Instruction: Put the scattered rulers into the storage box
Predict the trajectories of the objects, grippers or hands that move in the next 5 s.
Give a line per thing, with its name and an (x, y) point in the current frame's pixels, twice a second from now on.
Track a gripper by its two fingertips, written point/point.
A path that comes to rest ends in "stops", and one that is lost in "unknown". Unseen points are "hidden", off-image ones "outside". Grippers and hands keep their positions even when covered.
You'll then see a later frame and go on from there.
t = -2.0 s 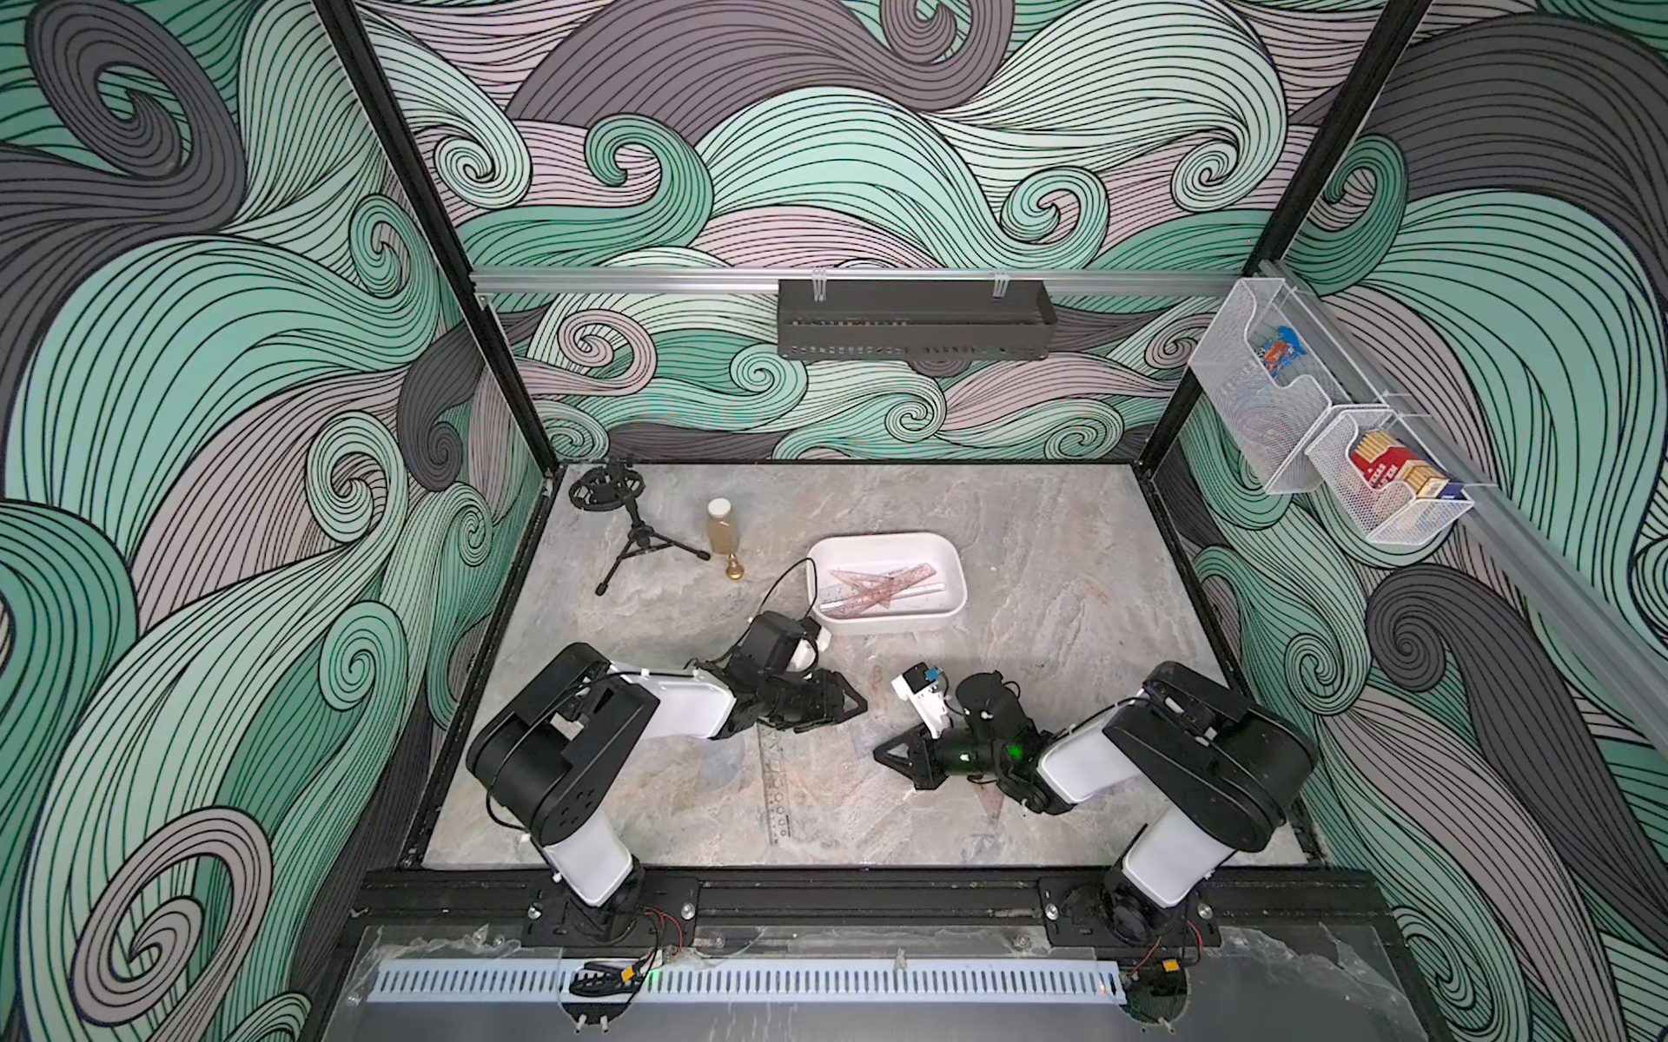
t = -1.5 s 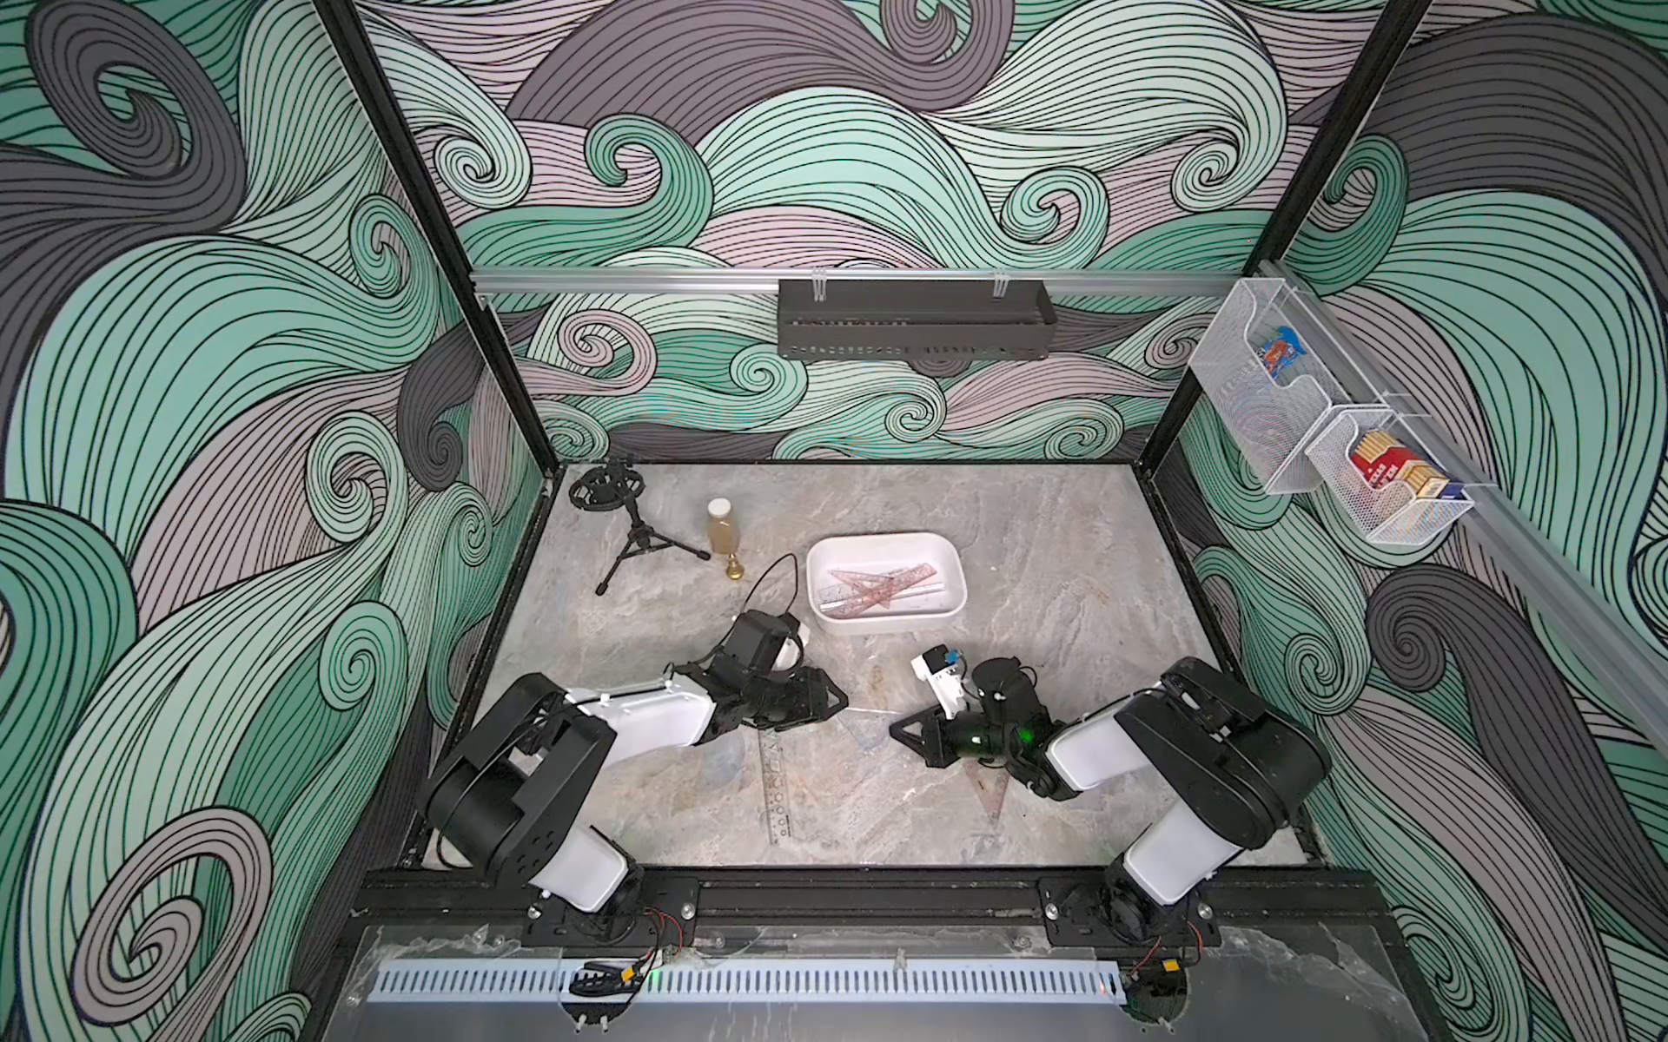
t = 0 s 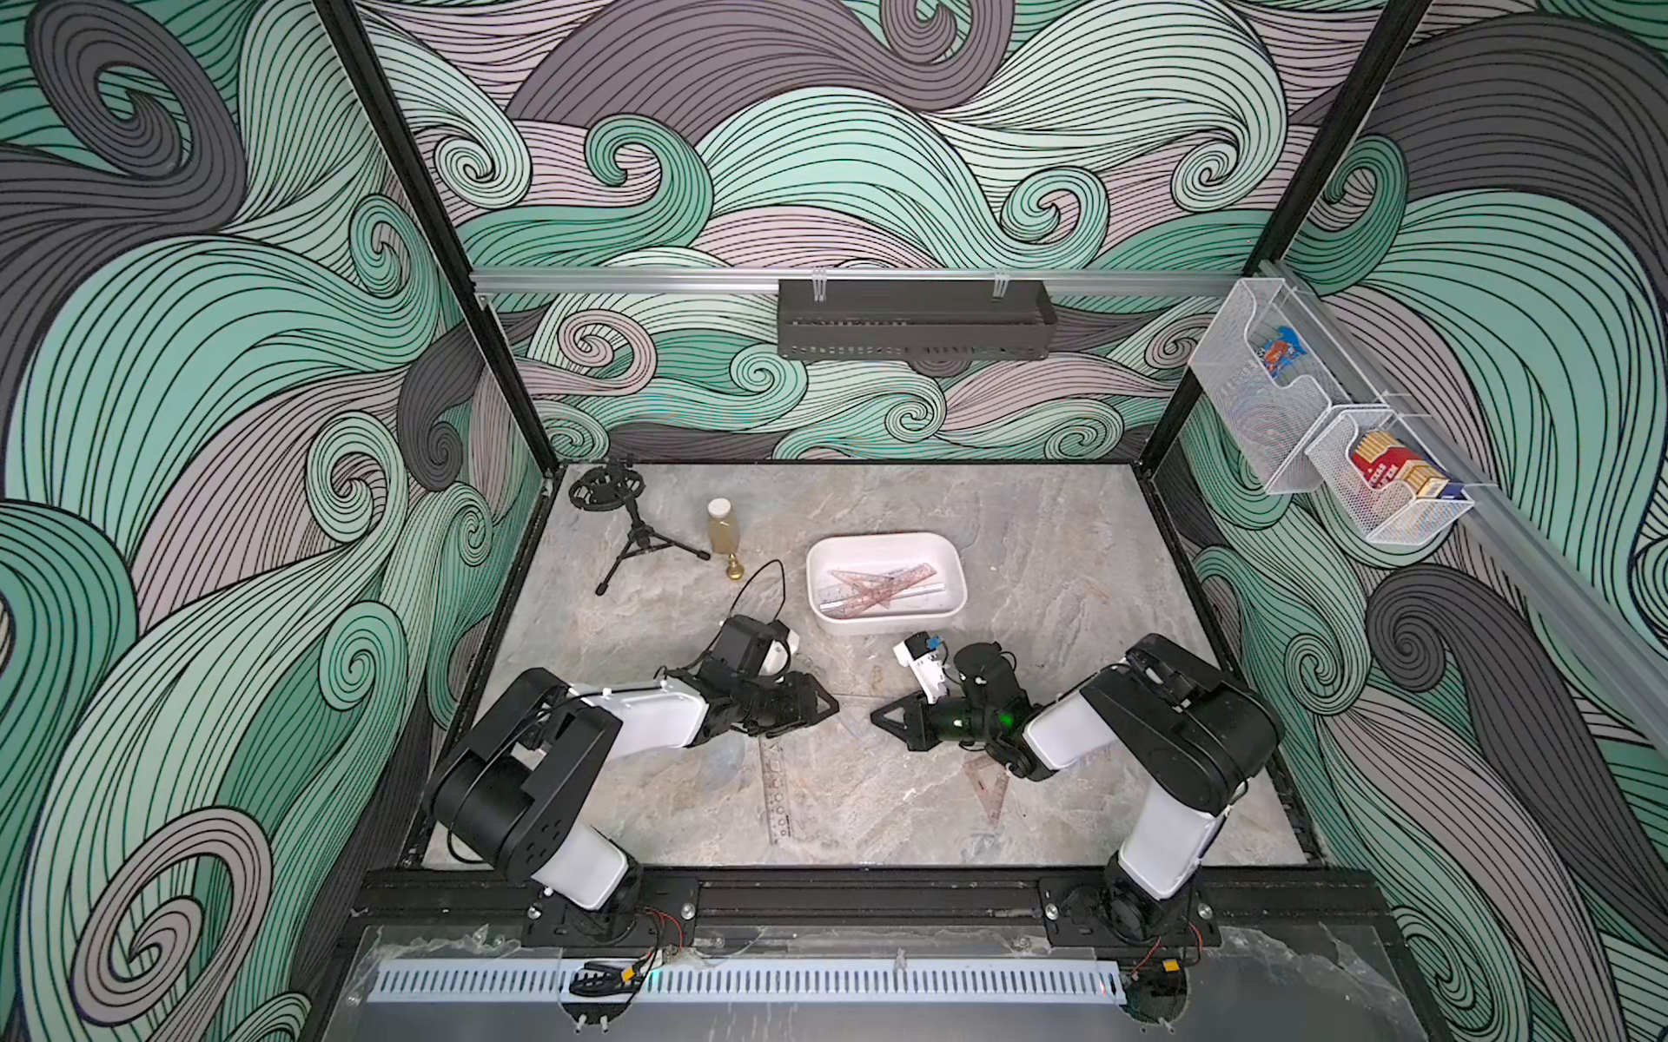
small clear ruler: (860, 714) (860, 705) (860, 692) (860, 690) (862, 689) (863, 688) (863, 688) (863, 688) (863, 688) (875, 692) (887, 671)
left gripper: (839, 706)/(837, 711) (850, 692)/(847, 700) (852, 666)/(847, 676) (852, 661)/(847, 672) (854, 659)/(849, 669) (855, 656)/(850, 667) (858, 656)/(852, 667) (856, 658)/(851, 667) (855, 659)/(850, 665) (867, 667)/(864, 672) (878, 648)/(875, 654)

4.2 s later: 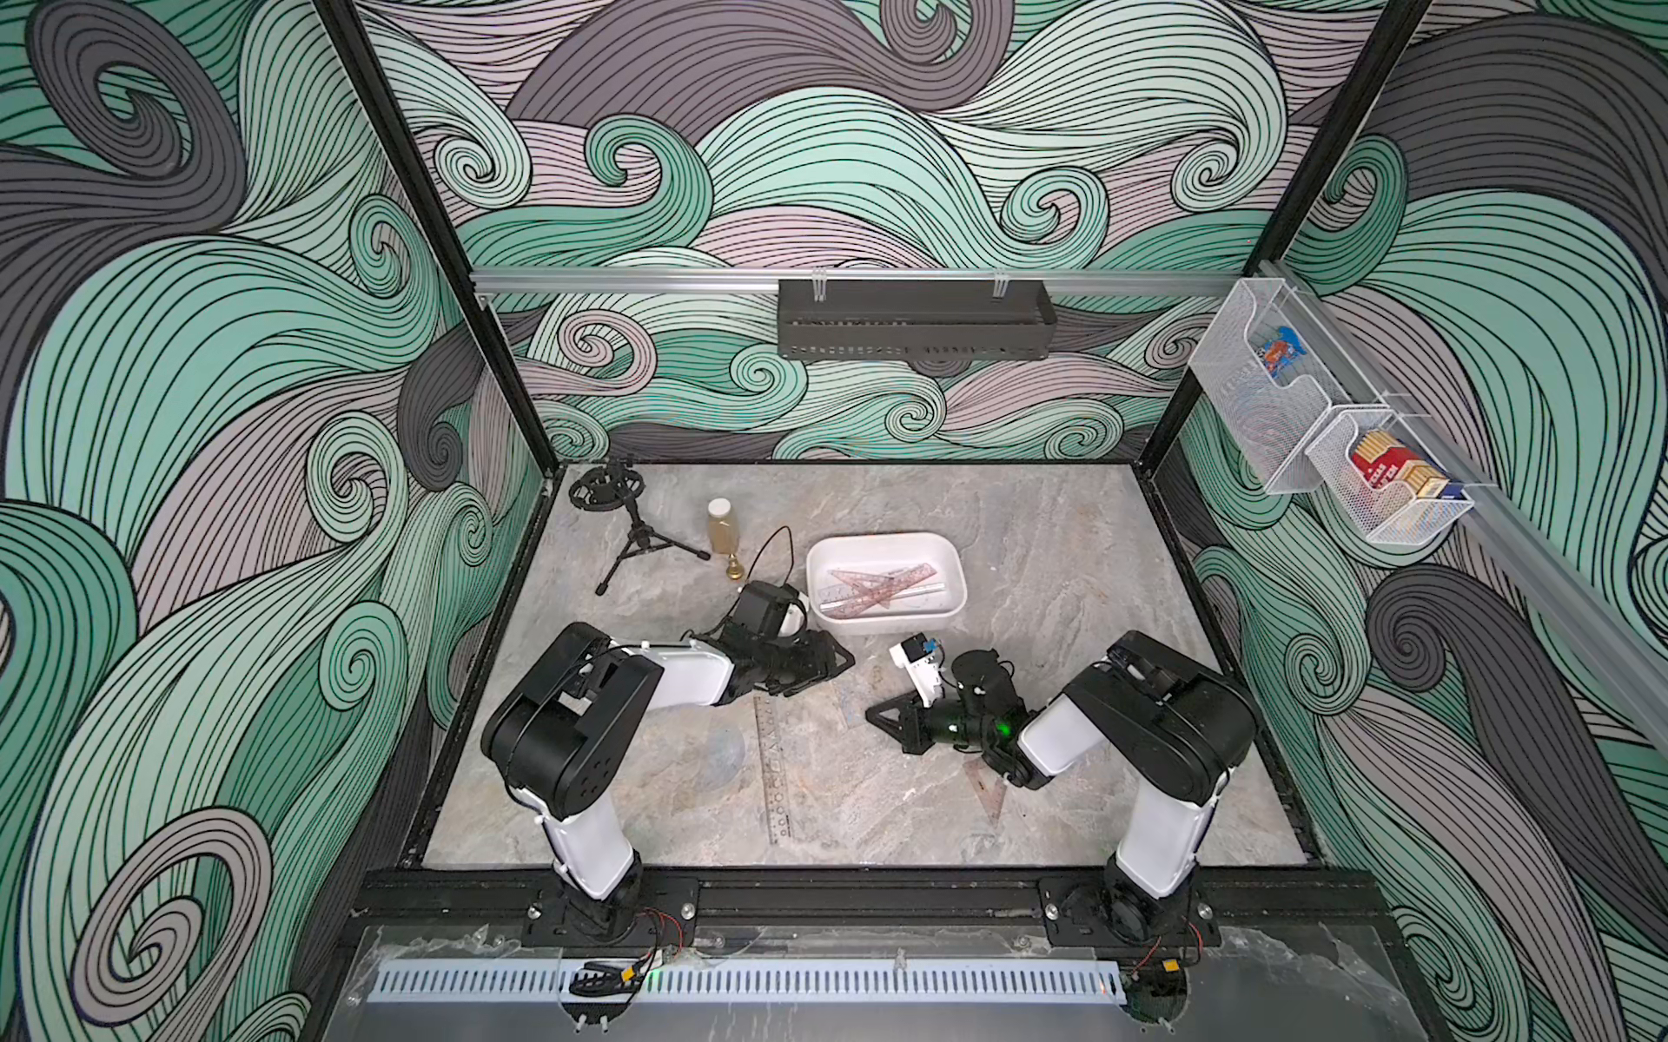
small clear ruler: (863, 688) (884, 696) (889, 655) (894, 614) (899, 573) (896, 579) stops
left gripper: (855, 659)/(850, 664) (876, 672)/(873, 677) (880, 632)/(877, 638) (884, 592)/(880, 599) (889, 552)/(884, 560) (886, 543)/(879, 558) (883, 534)/(874, 556) (873, 526)/(860, 560) (851, 602)/(836, 637) (836, 606)/(823, 642) (792, 615)/(779, 649)
right gripper: (865, 711)/(865, 716) (878, 729)/(881, 740) (903, 711)/(905, 722) (927, 693)/(930, 703) (951, 675)/(954, 685) (953, 685)/(958, 697) (955, 695)/(961, 709) (956, 714)/(970, 735) (951, 752)/(967, 783) (924, 747)/(940, 777) (837, 742)/(860, 768)

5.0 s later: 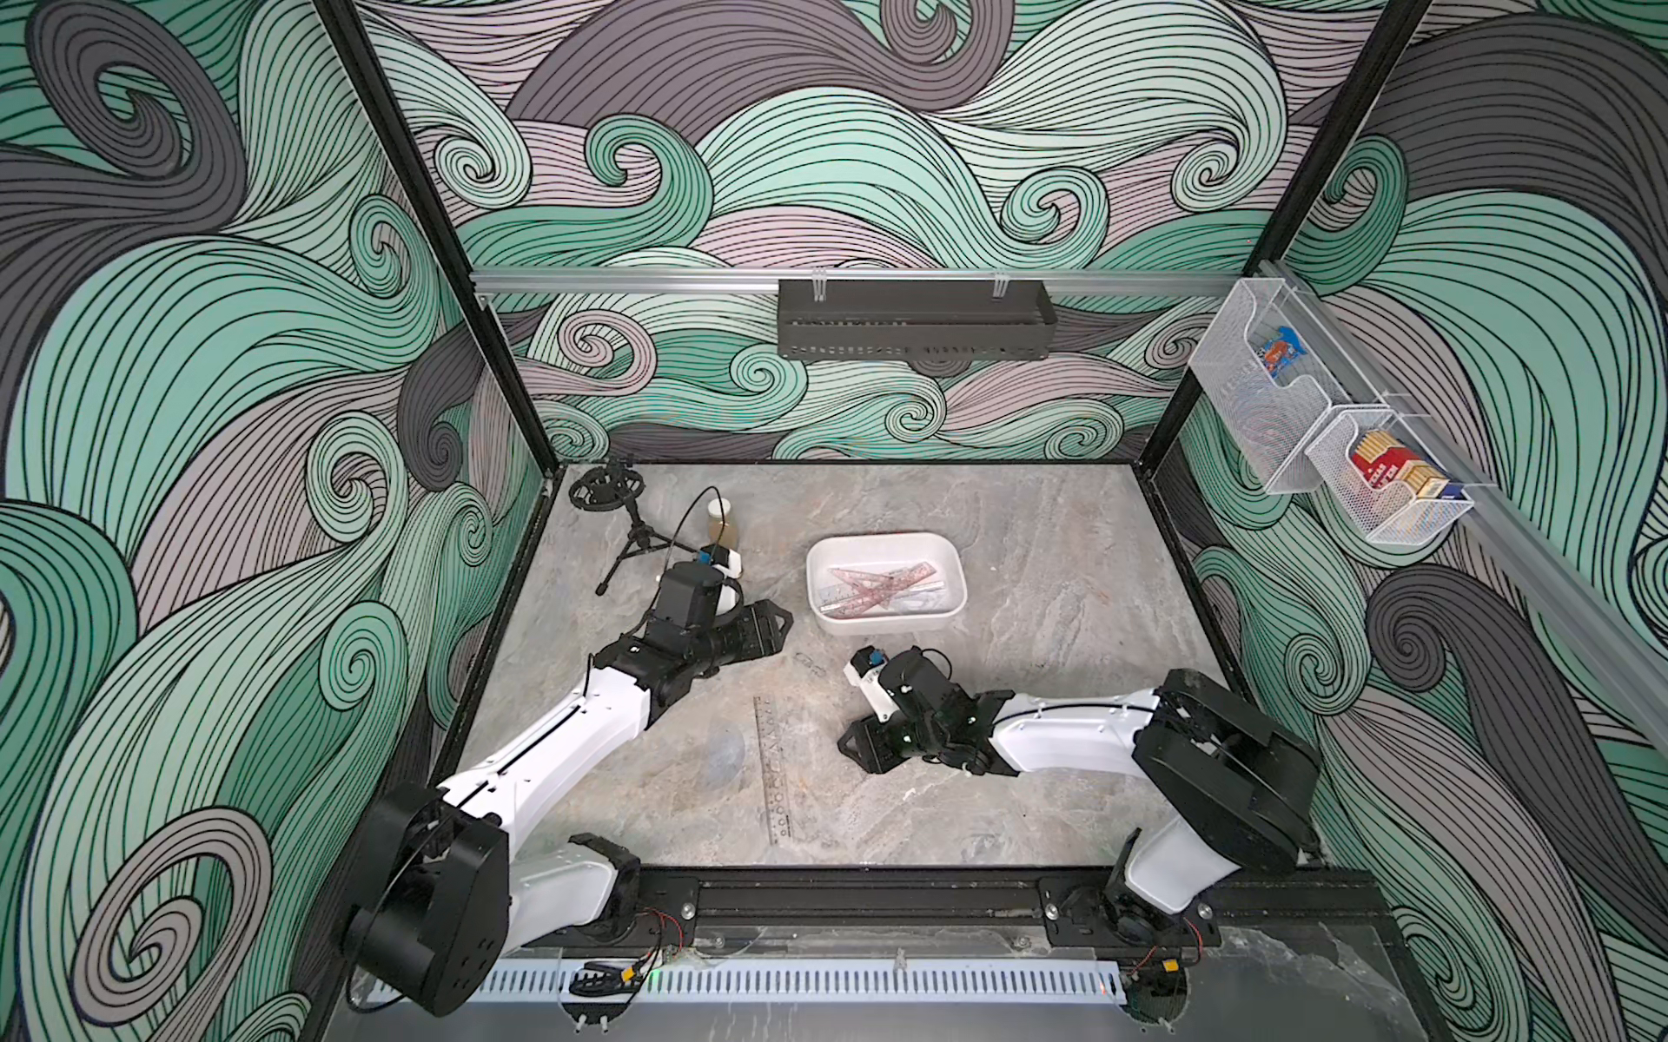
pink triangle ruler: hidden (884, 709) (886, 706) (878, 693) (876, 696) (865, 713) (852, 740) stops
left gripper: (792, 615)/(779, 649) (800, 630)/(787, 656) (808, 633)/(792, 659) (808, 638)/(792, 666) (808, 647)/(792, 673) (808, 653)/(792, 678) (816, 673)/(797, 692) (838, 686)/(817, 701) stops
right gripper: (837, 742)/(860, 768) (821, 784)/(855, 810) (894, 748)/(920, 776) (894, 695)/(915, 722) (878, 667)/(902, 696) (856, 697)/(882, 722) (855, 727)/(876, 748) (868, 749)/(875, 761) stops

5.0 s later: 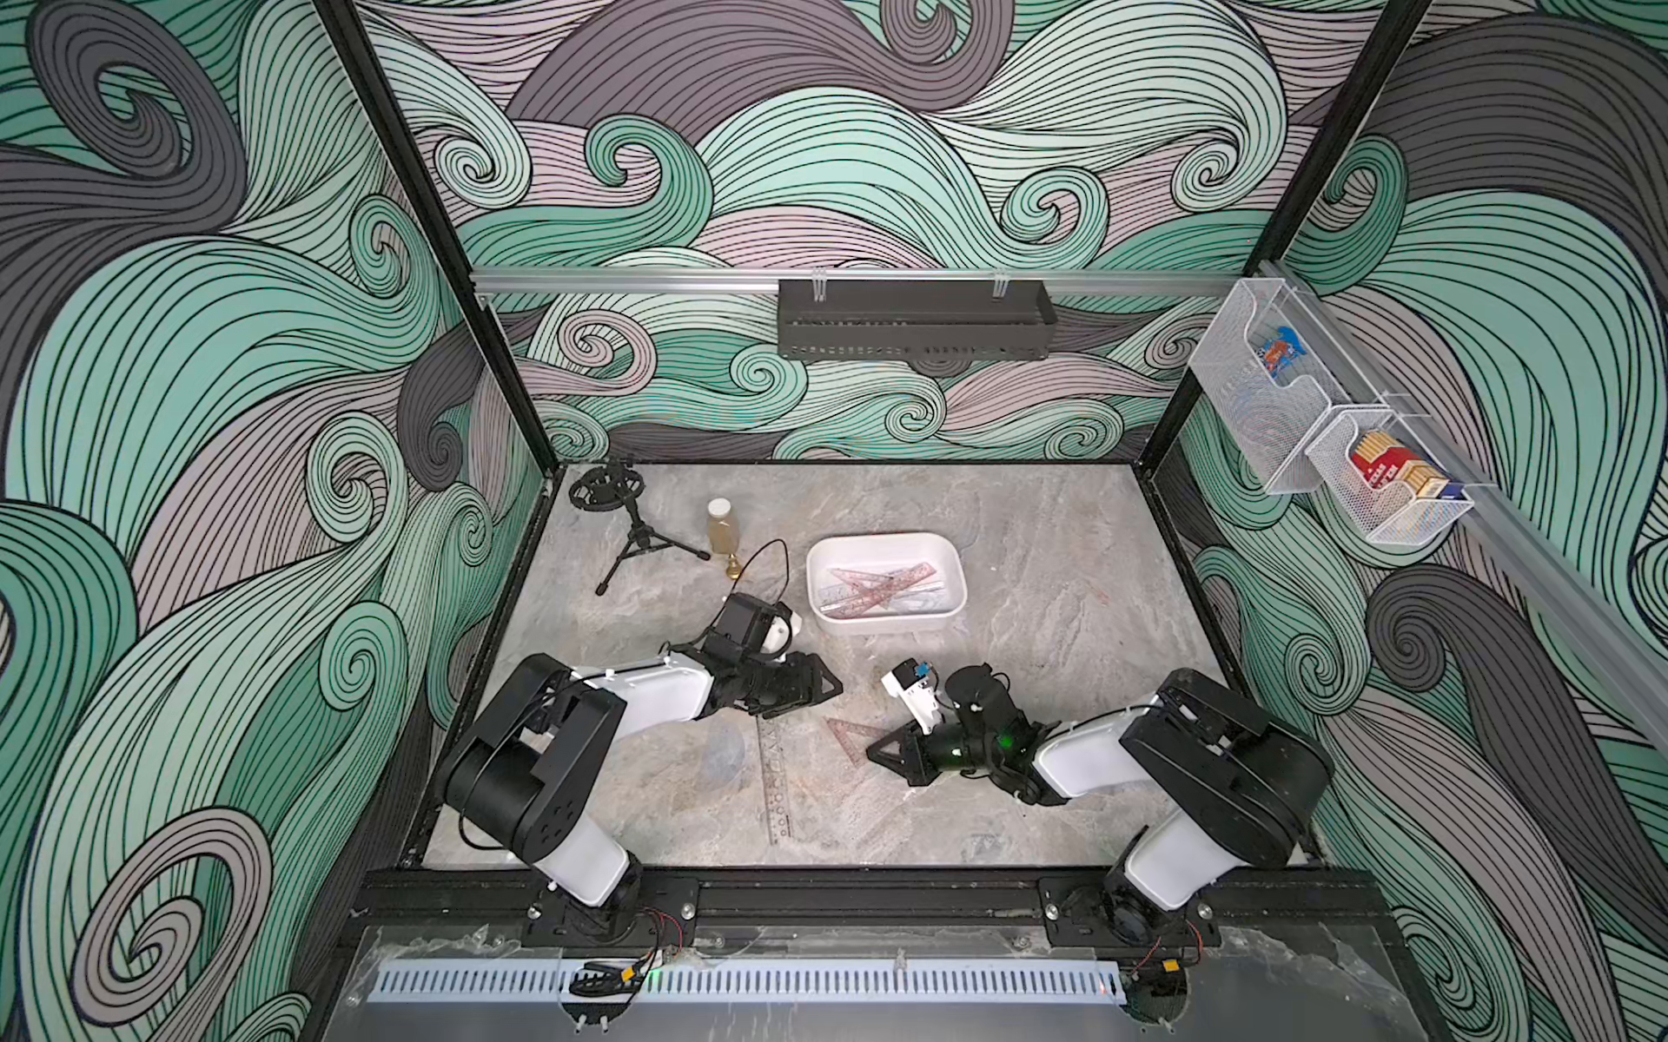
pink triangle ruler: (852, 737) (852, 737) (852, 737) (851, 737) (847, 737) (847, 737) (847, 737) (848, 734) (857, 719) (878, 670) (890, 619)
left gripper: (844, 685)/(826, 701) (844, 685)/(829, 701) (851, 699)/(830, 712) (845, 702)/(825, 716) (839, 698)/(821, 714) (839, 700)/(821, 715) (839, 703)/(821, 716) (836, 711)/(826, 721) (838, 706)/(835, 711) (861, 657)/(858, 663) (884, 606)/(880, 613)
right gripper: (865, 750)/(868, 758) (863, 750)/(865, 755) (866, 749)/(868, 757) (867, 745)/(869, 752) (863, 742)/(863, 750) (862, 742)/(865, 749) (860, 742)/(863, 748) (860, 741)/(863, 749) (870, 725)/(873, 735) (906, 682)/(909, 693) (937, 660)/(940, 673)

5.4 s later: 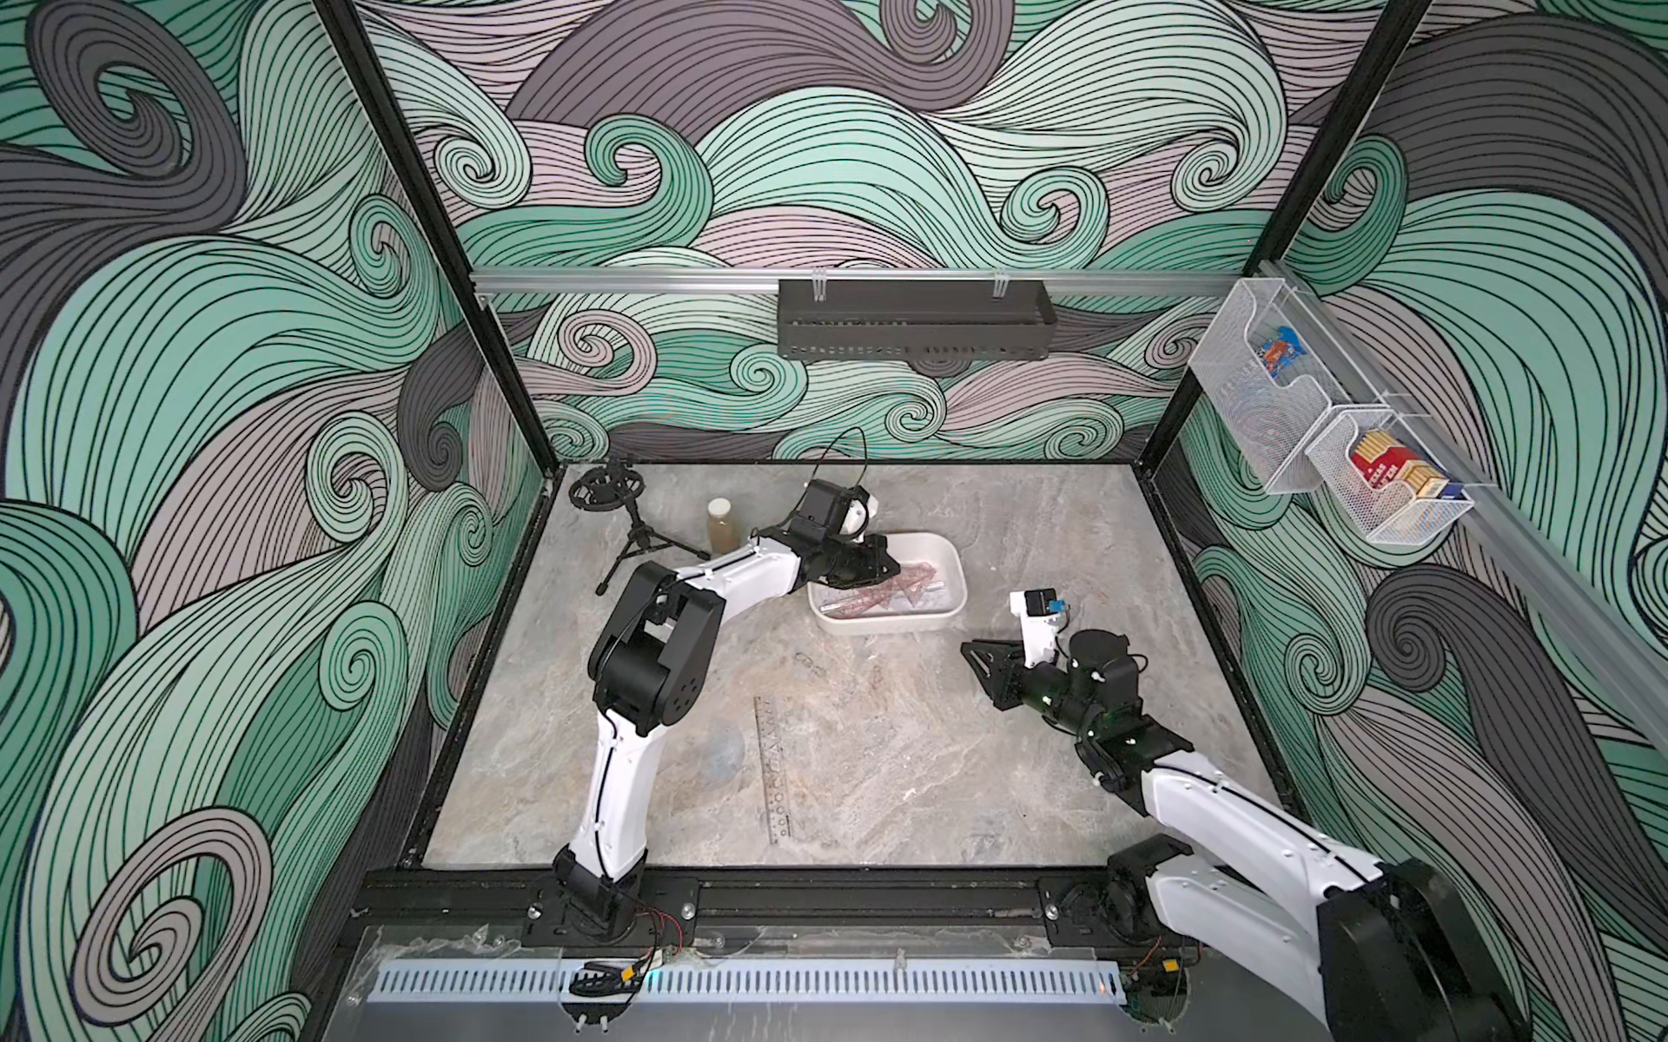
long clear straight ruler: (771, 768) (771, 768) (771, 768) (783, 768) (801, 768) (820, 771) (843, 776) (864, 768) stops
left gripper: (902, 565)/(897, 573) (858, 640)/(851, 652) (815, 715)/(805, 732) (811, 749)/(801, 767) (829, 753)/(819, 770) (842, 755)/(832, 769) (860, 759)/(852, 769) (865, 734)/(857, 745) (872, 712)/(864, 721) (863, 703)/(857, 711) (863, 730)/(858, 736)
right gripper: (962, 643)/(964, 656) (932, 661)/(936, 674) (903, 678)/(908, 691) (889, 689)/(894, 702) (881, 704)/(886, 716) (868, 727)/(871, 738) (858, 734)/(860, 744) (858, 724)/(860, 732) (870, 734)/(872, 742) stops

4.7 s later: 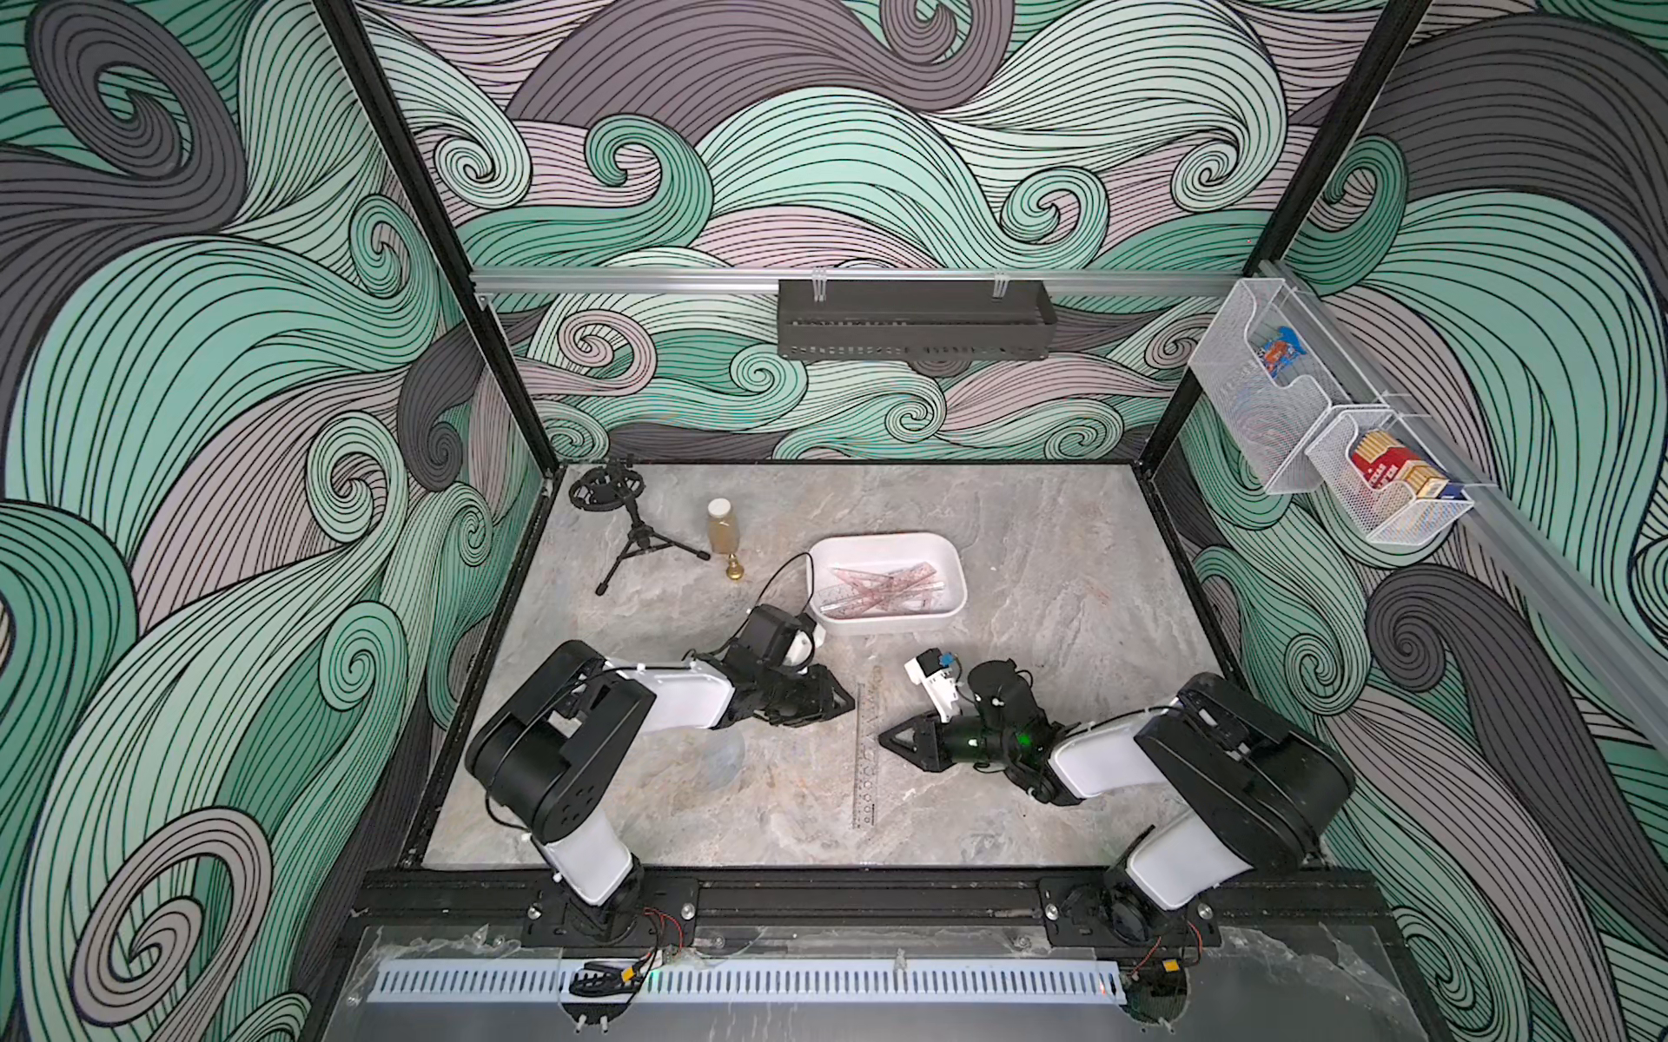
long clear straight ruler: (865, 755) (863, 755) (866, 755) (871, 755) (871, 755) (873, 753) (873, 736) (886, 667) (897, 610) (897, 601) (897, 597)
left gripper: (855, 703)/(850, 711) (869, 747)/(864, 753) (863, 754)/(858, 762) (868, 752)/(864, 760) (869, 750)/(866, 758) (872, 750)/(867, 758) (871, 743)/(869, 748) (875, 705)/(873, 712) (880, 675)/(878, 684) (890, 674)/(889, 686) (894, 672)/(891, 680)
right gripper: (876, 735)/(878, 742) (887, 730)/(890, 738) (886, 729)/(889, 737) (886, 729)/(889, 737) (883, 730)/(885, 738) (876, 732)/(876, 739) (873, 725)/(873, 730) (886, 662)/(886, 667) (897, 609)/(897, 615) (900, 596)/(900, 603) (902, 594)/(902, 599)

